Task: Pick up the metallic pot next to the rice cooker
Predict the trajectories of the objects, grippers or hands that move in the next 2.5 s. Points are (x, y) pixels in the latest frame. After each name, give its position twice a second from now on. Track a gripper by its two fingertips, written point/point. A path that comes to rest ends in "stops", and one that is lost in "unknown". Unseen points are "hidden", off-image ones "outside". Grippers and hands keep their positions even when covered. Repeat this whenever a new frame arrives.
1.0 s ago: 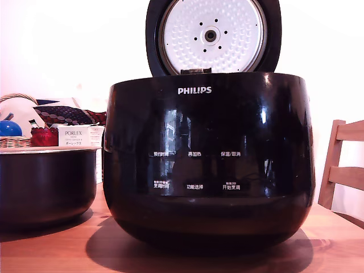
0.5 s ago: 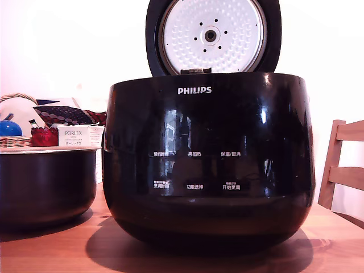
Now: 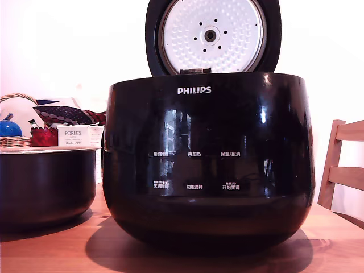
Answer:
dark metallic pot: (35, 188) (35, 188) (35, 188) (35, 188) (25, 186) (16, 151)
black robot gripper: outside (13, 116)/(0, 119) (12, 147)/(0, 154) (10, 171)/(1, 175) (3, 166)/(0, 169) outside

